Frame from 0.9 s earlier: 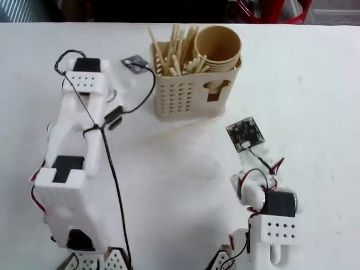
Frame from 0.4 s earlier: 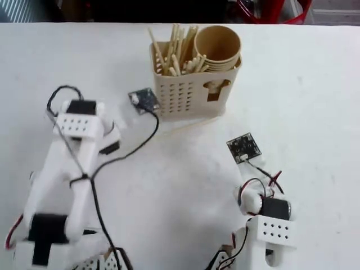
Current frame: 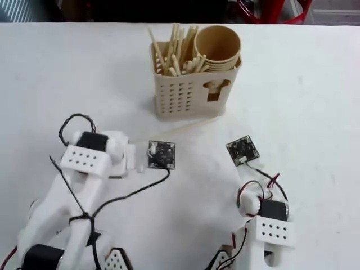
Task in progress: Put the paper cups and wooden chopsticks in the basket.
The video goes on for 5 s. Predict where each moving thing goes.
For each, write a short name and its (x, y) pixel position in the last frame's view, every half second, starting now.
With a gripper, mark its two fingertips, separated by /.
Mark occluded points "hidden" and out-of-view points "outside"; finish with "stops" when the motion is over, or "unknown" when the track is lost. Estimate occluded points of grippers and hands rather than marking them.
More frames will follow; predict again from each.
wooden chopstick: (174, 132) (174, 132) (174, 132) (175, 134) (175, 142) (168, 162) (161, 182) (161, 182) (161, 181) (161, 181) hidden
left gripper: (121, 175)/(123, 160) (134, 161)/(136, 145) (135, 155)/(136, 140) (136, 149)/(136, 137) (135, 147)/(135, 142) (121, 167)/(121, 161) (123, 183)/(122, 172) (143, 186)/(143, 173) (159, 188)/(160, 175) (160, 176)/(160, 170) (159, 118)/(159, 114)

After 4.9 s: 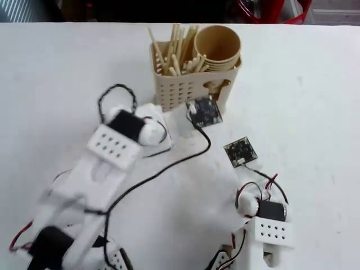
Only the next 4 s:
wooden chopstick: hidden (165, 38) (172, 45) (172, 49) (171, 53) stops
left gripper: (156, 142)/(155, 137) (168, 22)/(175, 24) (171, 12)/(179, 14) (135, 37)/(147, 38) (99, 61)/(116, 62) (94, 98)/(110, 100) (105, 133)/(117, 135) (107, 154)/(118, 156) (109, 174)/(118, 177)
right gripper: (236, 191)/(244, 187) (236, 191)/(244, 187) (236, 191)/(244, 188) (241, 188)/(248, 185) (245, 185)/(252, 182) (248, 182)/(255, 180) (247, 183)/(255, 181) (244, 187)/(251, 185) (240, 191)/(248, 189)

